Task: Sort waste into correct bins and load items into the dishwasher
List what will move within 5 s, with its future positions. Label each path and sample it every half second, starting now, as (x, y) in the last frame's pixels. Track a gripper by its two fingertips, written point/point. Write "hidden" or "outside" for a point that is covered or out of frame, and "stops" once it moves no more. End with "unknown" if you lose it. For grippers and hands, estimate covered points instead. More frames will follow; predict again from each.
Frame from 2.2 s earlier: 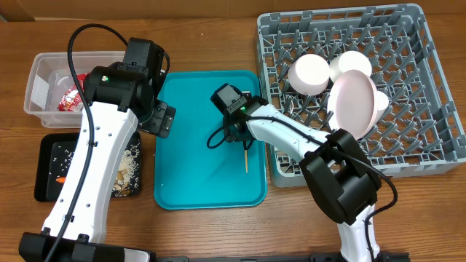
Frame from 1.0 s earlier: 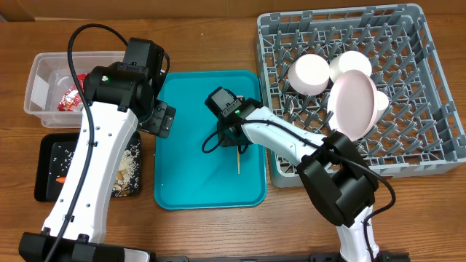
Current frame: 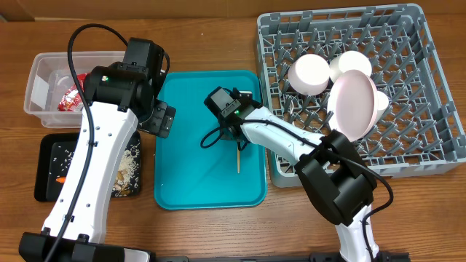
robot's right gripper: (236, 128)/(243, 128) (235, 128)/(241, 129) (237, 128)/(237, 128) (236, 124)/(236, 124) (231, 112)/(238, 111) (237, 125)/(244, 125) (236, 125)/(247, 125) (236, 125)/(246, 125) (236, 128)/(244, 127) (237, 129)/(242, 129) (240, 129)/(240, 129)

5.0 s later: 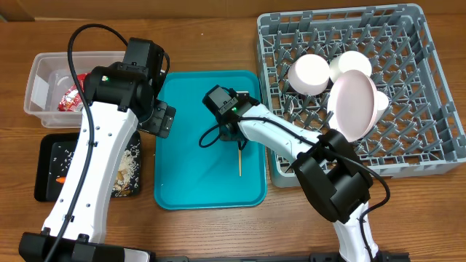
wooden chopstick: (240, 137) (237, 130) (261, 113) (299, 94) (313, 101) (307, 111) (305, 114) (302, 118) (303, 122) (304, 127) (304, 127)
robot's right gripper: (240, 129)/(240, 129) (237, 123)/(237, 123) (250, 104)/(250, 104) (306, 84)/(306, 84) (310, 100)/(311, 100) (304, 106)/(304, 106) (303, 109)/(304, 109) (300, 110)/(301, 110) (297, 110)/(303, 110) (288, 110)/(296, 109) (272, 104)/(304, 100)

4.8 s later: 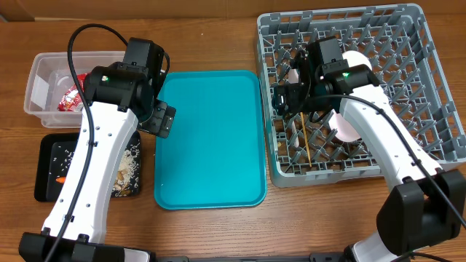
robot's right gripper: (273, 104)/(304, 100) (272, 104)/(303, 100) (272, 104)/(304, 100) (286, 66)/(325, 56) (331, 99)/(379, 79) (337, 149)/(381, 134) (320, 153)/(359, 137) (313, 154)/(349, 140) (312, 155)/(347, 144) (314, 154)/(350, 143) (321, 151)/(358, 143)

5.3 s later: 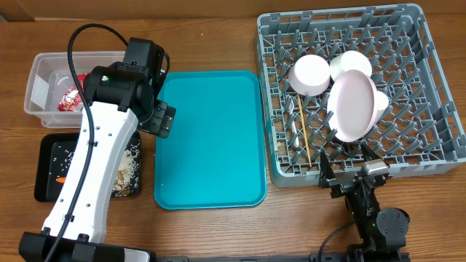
robot's left gripper: (118, 112)/(159, 124) (118, 112)/(159, 124) (118, 112)/(159, 124) (104, 112)/(150, 123) (59, 152)/(119, 155) (81, 176)/(135, 180) (135, 142)/(178, 154) (144, 148)/(183, 159) (134, 154)/(173, 156) (122, 156)/(160, 153) (131, 155)/(168, 154)

